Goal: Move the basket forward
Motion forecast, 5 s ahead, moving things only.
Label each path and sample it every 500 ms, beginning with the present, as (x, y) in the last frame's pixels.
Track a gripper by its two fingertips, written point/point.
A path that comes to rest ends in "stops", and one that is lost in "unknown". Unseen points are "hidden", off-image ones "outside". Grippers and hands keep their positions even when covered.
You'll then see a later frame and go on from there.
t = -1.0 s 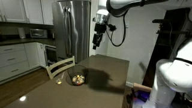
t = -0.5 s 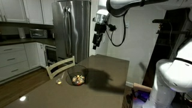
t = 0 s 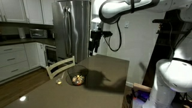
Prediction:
black wire basket with decorative balls: (78, 75) (78, 75) (78, 75) (78, 76) (77, 76) (77, 77) (78, 77) (79, 77) (85, 81) (100, 89) (109, 93)
gripper: (96, 52)/(91, 55) (92, 61)/(86, 65) (93, 62)/(87, 64) (90, 69)/(84, 70) (89, 73)/(85, 74) (87, 73)/(86, 74) (86, 72)/(86, 72) (85, 68)/(84, 68) (92, 72)/(92, 72) (106, 81)/(106, 81) (111, 83)/(111, 83)

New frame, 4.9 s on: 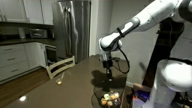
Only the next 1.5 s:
gripper: (112, 84)/(112, 84) (110, 81)/(110, 82) (110, 78)/(110, 81) (109, 69)/(107, 74)

